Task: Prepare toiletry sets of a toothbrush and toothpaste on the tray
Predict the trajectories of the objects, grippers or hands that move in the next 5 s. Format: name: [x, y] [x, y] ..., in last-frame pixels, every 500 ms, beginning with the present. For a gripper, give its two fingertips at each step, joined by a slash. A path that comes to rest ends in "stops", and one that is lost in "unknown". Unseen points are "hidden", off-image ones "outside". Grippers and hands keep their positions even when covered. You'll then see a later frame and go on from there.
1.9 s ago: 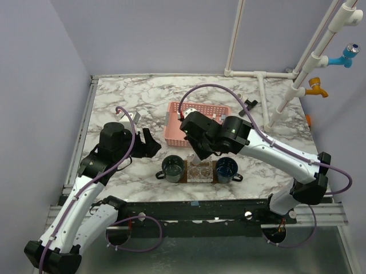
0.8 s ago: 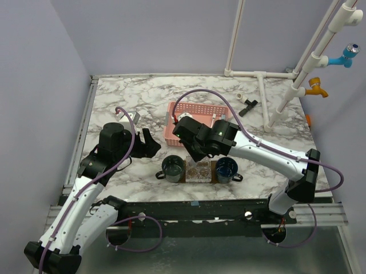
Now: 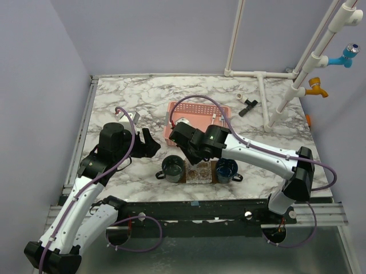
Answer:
robot's left gripper: [146, 144]/[160, 145] [146, 144]/[160, 145] [146, 144]/[160, 145] [146, 144]/[160, 145] [143, 142]/[157, 143] stops
robot's right gripper: [193, 158]/[193, 158] [191, 159]/[195, 157] [187, 151]/[194, 147] [189, 130]/[198, 126] [199, 118]/[212, 115] [204, 110]/[219, 109] [205, 118]/[218, 118] [201, 126]/[211, 125] [200, 136]/[211, 133] [199, 139]/[210, 133] [198, 143]/[208, 136]

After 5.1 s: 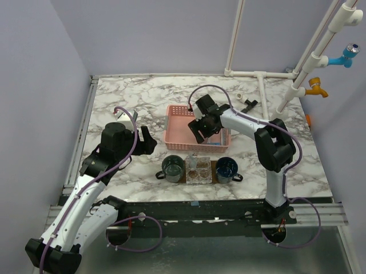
blue toothpaste tube: [205, 144] [204, 141] [204, 141] [204, 141] [203, 141] [202, 142] [202, 142] [203, 144] [203, 144] [203, 134] [201, 118]
robot's right gripper: [198, 143]/[208, 135] [201, 136]/[203, 135] [197, 125]/[204, 122] [201, 129]/[213, 125] [200, 139]/[216, 139] [197, 132]/[213, 134] [202, 137]/[217, 130] [199, 147]/[209, 137] [202, 147]/[208, 142] [204, 137]/[205, 136] [202, 120]/[203, 119]

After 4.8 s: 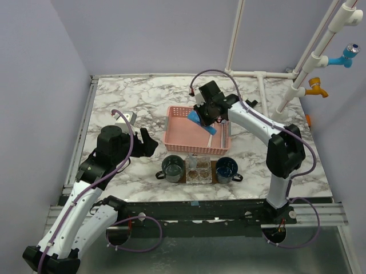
blue toothpaste tube: [202, 123] [196, 112] [183, 111] [174, 115] [169, 116] [168, 119] [168, 123] [167, 131] [170, 137] [172, 144] [175, 148]
robot's left gripper: [143, 141]/[158, 143] [152, 141]/[165, 143] [164, 134]/[174, 136] [173, 136]/[178, 140] [177, 138]/[177, 142] [176, 140]/[176, 142] [175, 145]/[176, 147] [168, 153]/[171, 155] [165, 162]/[169, 166] [159, 161]/[164, 165] [159, 162]/[163, 167]
robot's right gripper: [202, 124]/[203, 124] [198, 113]/[199, 112] [184, 114]/[185, 114] [176, 113]/[176, 113] [168, 119]/[168, 119] [167, 121]/[167, 120] [171, 125]/[171, 122] [172, 119]/[180, 115] [175, 122]/[186, 119] [178, 138]/[189, 136] [175, 139]/[183, 138]

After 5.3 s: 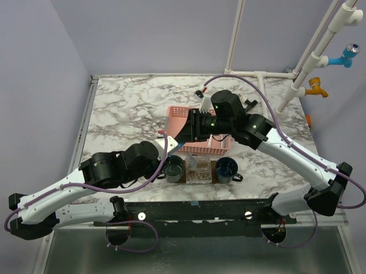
blue toothpaste tube: [175, 148] [176, 148] [186, 148] [201, 147] [215, 147] [213, 150] [207, 154] [205, 156] [205, 160] stops
robot's left gripper: [159, 163]/[163, 167] [158, 163]/[163, 168] [163, 155]/[177, 170] [162, 144]/[178, 157] [147, 137]/[165, 142] [137, 139]/[155, 140] [139, 143]/[156, 143] stops
robot's right gripper: [175, 140]/[179, 140] [176, 140]/[176, 140] [188, 138]/[188, 138] [215, 127]/[215, 127] [221, 135]/[221, 135] [213, 143]/[213, 143] [209, 145]/[209, 145] [207, 146]/[207, 146] [206, 152]/[206, 152] stops

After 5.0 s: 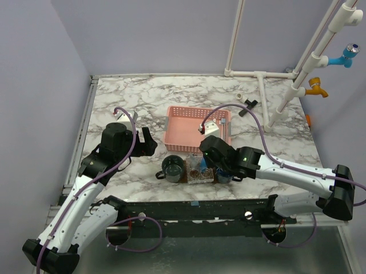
white toothbrush: [212, 133] [212, 133] hidden [212, 133] [211, 133] [211, 133] [211, 133] [211, 132] [211, 125] [210, 114] [205, 125]
robot's left gripper: [139, 143]/[156, 143] [139, 143]/[156, 143] [139, 143]/[156, 143] [139, 143]/[156, 144] [139, 143]/[157, 144] [140, 143]/[157, 144] [140, 143]/[157, 144] [140, 143]/[158, 144] [143, 143]/[159, 144] [151, 143]/[166, 146] [162, 136]/[174, 143]
robot's right gripper: [206, 154]/[206, 154] [203, 155]/[208, 153] [202, 140]/[210, 138] [208, 131]/[215, 130] [208, 131]/[215, 131] [210, 135]/[216, 135] [209, 134]/[213, 134] [211, 134]/[211, 134] [210, 121]/[210, 121] [211, 109]/[211, 109] [203, 123]/[203, 123]

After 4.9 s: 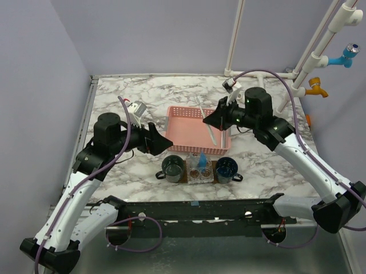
white toothbrush: [206, 120] [201, 142] [195, 155] [189, 160] [187, 161] [187, 161] [178, 163] [178, 171] [180, 169] [181, 168] [184, 167]
robot's left gripper: [159, 137]/[172, 142] [169, 139]/[177, 147] [172, 142]/[175, 152] [173, 144]/[175, 153] [172, 147]/[174, 151] [172, 150]/[172, 151] [164, 154]/[164, 155] [167, 163]/[168, 164] [171, 163]/[173, 164] [177, 161]/[178, 162] [181, 160]/[183, 161]
robot's right gripper: [205, 119]/[205, 119] [199, 142]/[199, 142] [194, 156]/[194, 156] [186, 161]/[186, 161] [184, 162]/[184, 162] [184, 163]/[184, 163] [185, 157]/[186, 146] [191, 136]/[201, 126] [194, 132]/[206, 126] [196, 134]/[208, 127] [199, 134]/[211, 127]

